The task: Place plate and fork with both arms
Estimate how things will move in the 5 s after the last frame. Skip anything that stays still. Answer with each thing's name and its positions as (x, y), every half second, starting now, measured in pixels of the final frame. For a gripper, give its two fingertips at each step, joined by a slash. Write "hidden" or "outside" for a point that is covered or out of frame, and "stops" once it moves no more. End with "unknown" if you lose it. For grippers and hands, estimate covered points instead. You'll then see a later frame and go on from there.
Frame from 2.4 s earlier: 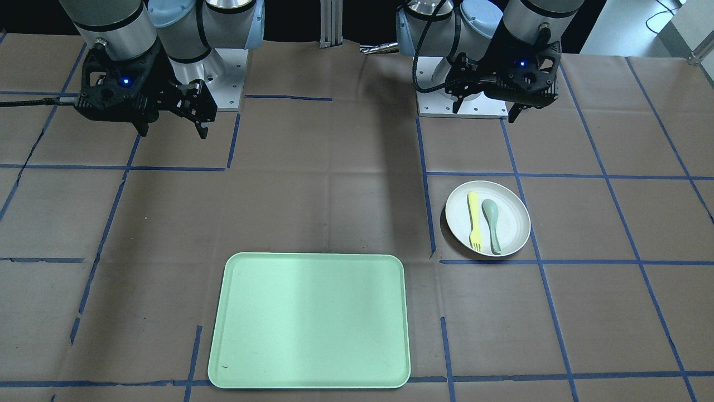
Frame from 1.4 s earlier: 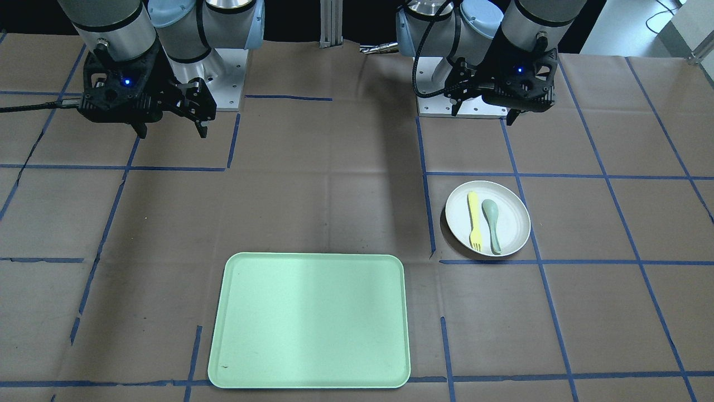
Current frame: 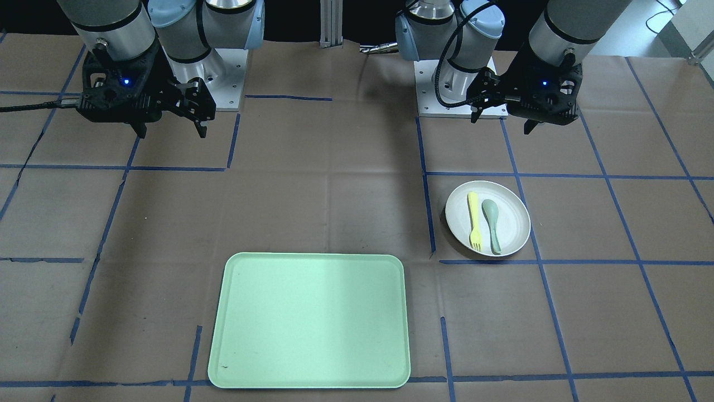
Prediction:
white round plate: (488, 218) (488, 218) (488, 218) (488, 218) (488, 218) (488, 218) (488, 218) (487, 218) (487, 218) (487, 219) (472, 226)
yellow plastic fork: (474, 220) (474, 220) (474, 220) (474, 220) (474, 220) (474, 220) (474, 220) (474, 220) (473, 221) (473, 221) (458, 229)
grey-green spoon: (492, 223) (492, 223) (492, 223) (492, 223) (492, 223) (492, 223) (492, 223) (492, 224) (491, 224) (491, 224) (476, 232)
robot's left gripper: (522, 131)/(475, 120) (552, 133)/(507, 125) (580, 172)/(540, 161) (568, 214)/(534, 200) (551, 228)/(523, 214) (540, 225)/(517, 214) (534, 224)/(516, 215) (531, 224)/(517, 218) (530, 223)/(518, 219) (526, 222)/(521, 221) (524, 224)/(523, 223)

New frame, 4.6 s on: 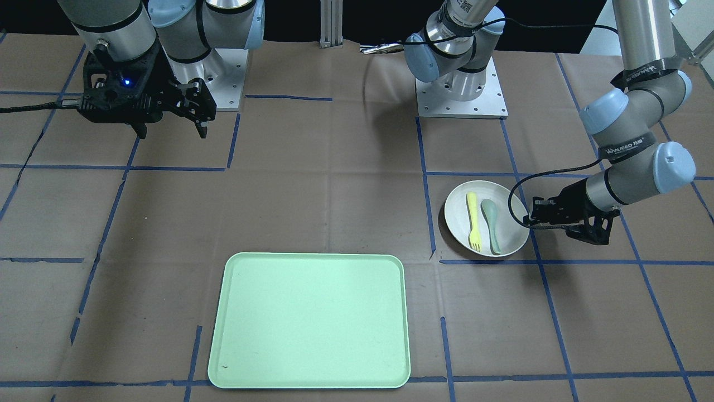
white round plate: (486, 219) (467, 228) (448, 236) (401, 266) (348, 300) (335, 309) (325, 315) (321, 317) stops
yellow plastic fork: (473, 221) (453, 231) (434, 241) (388, 270) (336, 304) (322, 312) (311, 318) (307, 319) stops
grey-green spoon: (491, 224) (472, 234) (454, 243) (408, 273) (356, 307) (343, 315) (332, 322) (328, 323) stops
robot's left gripper: (525, 222)/(523, 221) (522, 225)/(521, 225) (496, 234)/(495, 233) (448, 262)/(446, 262) (399, 301)/(398, 301) (380, 312)/(379, 311) (373, 317)/(372, 316) (369, 318)/(368, 318) (370, 321)/(369, 321) (373, 323)/(365, 321) (401, 303)/(361, 295)

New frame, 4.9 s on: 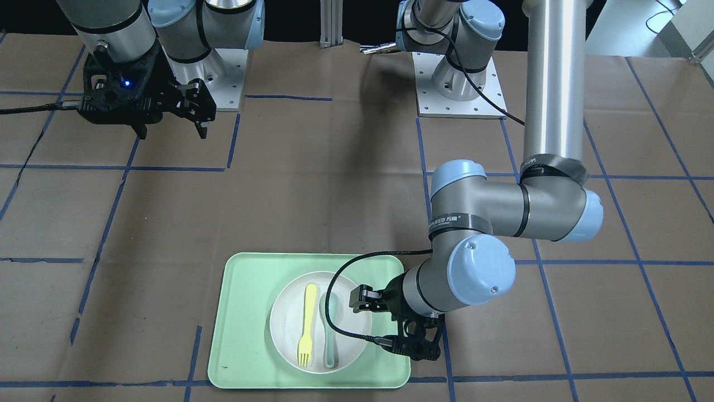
robot's left gripper: (389, 314)/(358, 308) (446, 228)/(397, 219) (481, 133)/(433, 126) (485, 118)/(437, 112) (504, 130)/(453, 126) (507, 130)/(456, 126) (506, 131)/(456, 128) (502, 135)/(452, 132) stops
robot's right gripper: (203, 135)/(147, 135) (203, 138)/(147, 138) (204, 151)/(148, 151) (206, 171)/(149, 171) (228, 206)/(170, 207) (285, 254)/(230, 256) (312, 283)/(261, 281) (315, 298)/(281, 297) (313, 306)/(290, 306) stops

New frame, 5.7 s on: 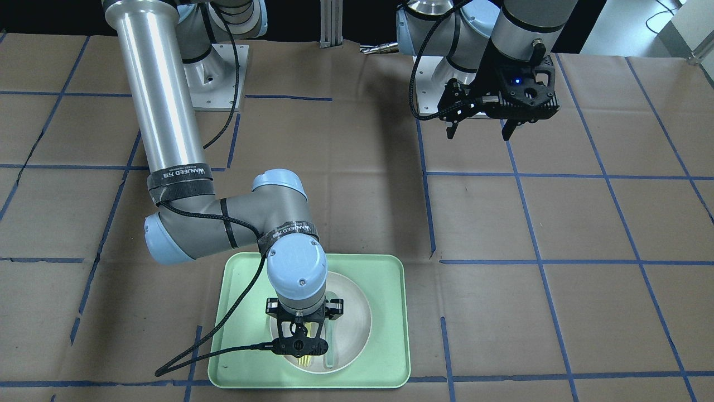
yellow plastic fork: (308, 324) (308, 324) (308, 324) (308, 324) (306, 321) (297, 310) (282, 309) (261, 316) (243, 322) stops
robot's right gripper: (318, 318)/(296, 318) (318, 320)/(298, 319) (316, 320)/(300, 320) (312, 320)/(304, 320) (313, 320)/(305, 320) (309, 307)/(301, 307) (274, 294)/(265, 294) (247, 299)/(239, 299) (251, 313)/(243, 313) (251, 315)/(236, 314) (255, 309)/(210, 308)

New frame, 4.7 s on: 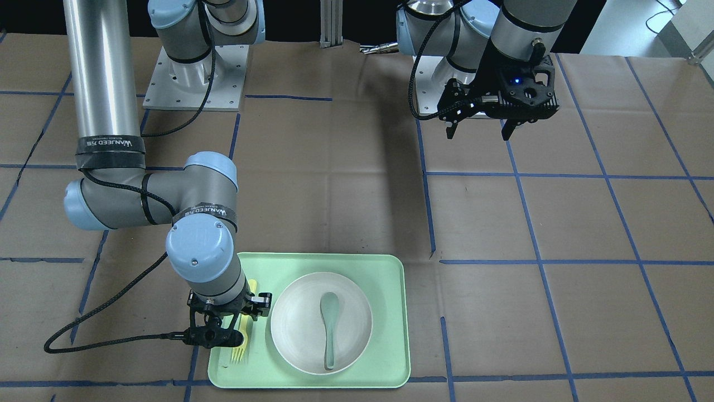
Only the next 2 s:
robot's right gripper: (253, 316)/(226, 314) (240, 292)/(191, 292) (196, 220)/(141, 221) (189, 144)/(132, 143) (198, 126)/(143, 125)

